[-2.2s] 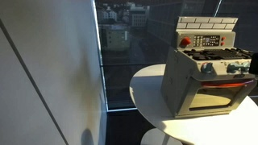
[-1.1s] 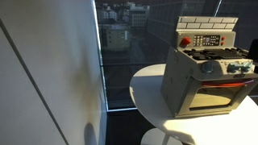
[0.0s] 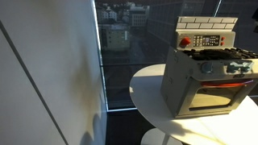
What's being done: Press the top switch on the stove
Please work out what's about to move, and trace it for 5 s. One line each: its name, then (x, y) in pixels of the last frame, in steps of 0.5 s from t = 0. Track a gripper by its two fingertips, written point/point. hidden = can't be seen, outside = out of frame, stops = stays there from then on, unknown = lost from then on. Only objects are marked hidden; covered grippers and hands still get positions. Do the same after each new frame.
black robot gripper: (255, 31)/(256, 33) (247, 32)/(256, 35) (246, 32)/(256, 35) (244, 33)/(256, 36) (240, 33)/(256, 36) (235, 34)/(256, 36) (232, 34)/(253, 37) (231, 34)/(251, 37) (231, 36)/(251, 39) (230, 37)/(250, 40) (229, 37)/(249, 41)

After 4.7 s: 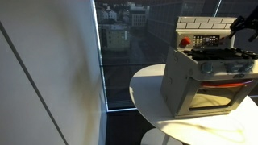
black robot gripper: (230, 37)/(250, 41) (229, 37)/(249, 41) (227, 38)/(247, 41) (226, 38)/(246, 41) (226, 38)/(245, 42) (225, 39)/(244, 42) (225, 39)/(244, 42) (224, 39)/(243, 41) (224, 39)/(243, 41) (225, 38)/(244, 41) (228, 38)/(247, 41)

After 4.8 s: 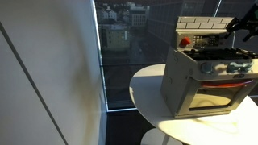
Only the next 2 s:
black robot gripper: (225, 38)/(245, 41) (233, 37)/(251, 40) (240, 37)/(256, 40) outside outside

